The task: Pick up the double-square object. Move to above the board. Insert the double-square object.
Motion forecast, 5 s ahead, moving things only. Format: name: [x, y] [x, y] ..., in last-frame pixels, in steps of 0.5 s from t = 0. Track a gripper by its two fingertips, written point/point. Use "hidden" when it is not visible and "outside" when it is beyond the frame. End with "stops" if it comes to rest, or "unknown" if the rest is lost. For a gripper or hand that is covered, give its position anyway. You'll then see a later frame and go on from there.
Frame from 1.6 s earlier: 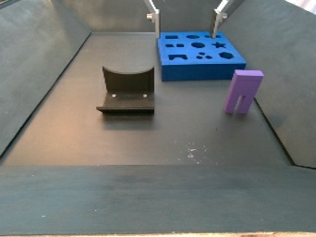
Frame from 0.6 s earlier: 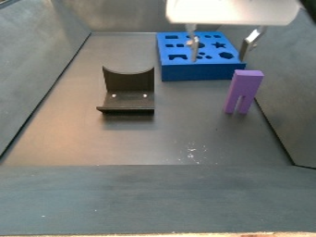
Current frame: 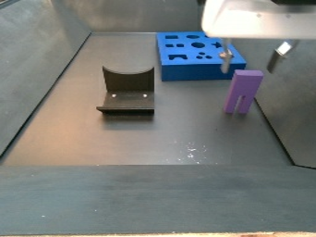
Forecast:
purple double-square peg: [243, 92] [245, 92] [246, 92] [246, 92] [247, 92] [249, 92] [250, 92] [250, 91] [254, 88] [268, 82] [287, 70]
gripper: [230, 72]/[270, 72] [240, 72]/[280, 73] [231, 73]/[270, 74] [231, 78]/[271, 81] [232, 81]/[272, 84] [239, 82]/[264, 83] [242, 82]/[260, 83] [243, 82]/[261, 83] [244, 77]/[262, 78] [262, 69]/[283, 71] [282, 53]/[309, 55]

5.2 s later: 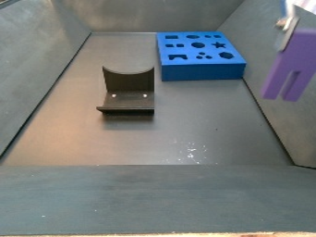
purple double-square peg: [295, 64] [314, 46] hidden hidden hidden hidden hidden hidden hidden hidden hidden
gripper: [294, 43]/outside outside outside outside outside outside outside outside outside outside outside

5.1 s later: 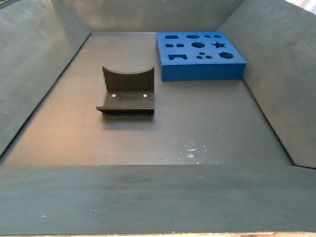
purple double-square peg: hidden hidden hidden hidden [177, 0] [172, 9] [167, 20] [168, 25] [171, 26] [174, 27] [175, 27]
gripper: outside outside outside outside outside outside [157, 15]/[170, 14] [161, 16]/[174, 15] [165, 18]/[178, 17] [166, 18]/[178, 17] [170, 19]/[182, 18]

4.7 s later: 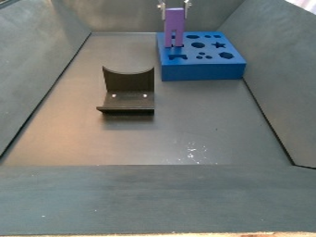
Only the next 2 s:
purple double-square peg: [174, 27] [175, 27] [175, 28] [175, 34] [175, 40]
gripper: [168, 18]/[181, 17] [170, 19]/[182, 18] [169, 20]/[181, 19] [168, 27]/[180, 26] [168, 32]/[180, 31]

